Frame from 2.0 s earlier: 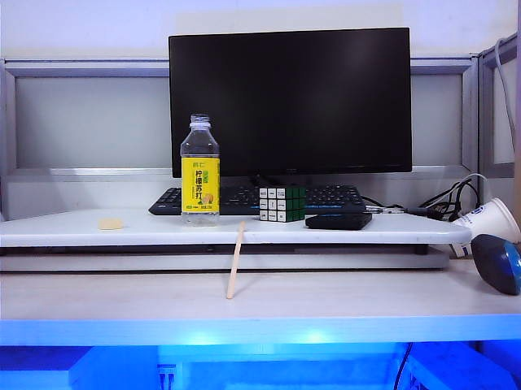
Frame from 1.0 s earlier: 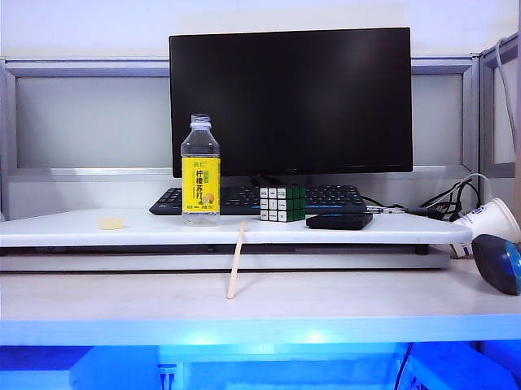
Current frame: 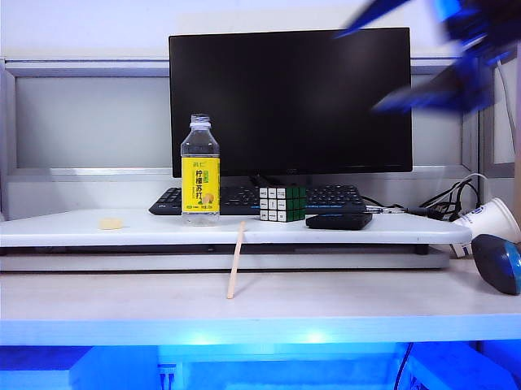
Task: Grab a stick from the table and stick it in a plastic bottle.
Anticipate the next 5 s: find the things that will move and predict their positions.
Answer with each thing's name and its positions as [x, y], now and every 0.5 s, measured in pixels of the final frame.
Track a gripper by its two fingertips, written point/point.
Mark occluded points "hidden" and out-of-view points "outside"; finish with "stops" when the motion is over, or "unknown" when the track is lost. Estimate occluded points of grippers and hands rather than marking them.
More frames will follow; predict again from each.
wooden stick: [236, 260] [236, 260] [236, 260] [235, 260] [221, 266] [221, 266] [220, 266] [214, 258] [212, 133] [210, 51] [210, 33]
robot's right gripper: [338, 32]/[375, 101] [237, 180]/[278, 227] [218, 224]/[262, 266] [214, 233]/[249, 269] [229, 247]/[230, 248] [210, 230]/[238, 259] [203, 222]/[230, 252] [203, 258]/[204, 258] [196, 185]/[196, 185] [198, 37]/[198, 38] [200, 20]/[200, 20]

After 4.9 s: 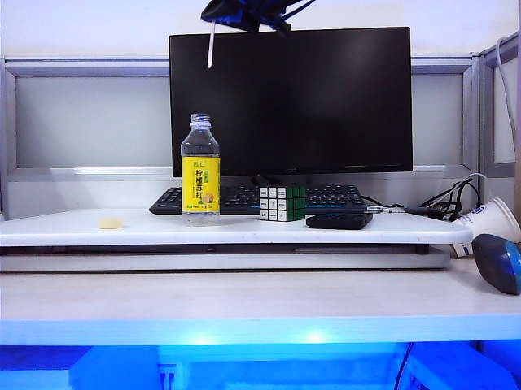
wooden stick: [212, 29] [203, 47] [203, 64] [206, 69] [202, 80] [199, 184] stops
robot's right gripper: [202, 16]/[203, 17] [192, 36]/[193, 37] [196, 57]/[197, 58] [197, 57]/[198, 58] [194, 70]/[195, 70] [185, 63]/[196, 69] [210, 26]/[211, 26] outside outside outside outside

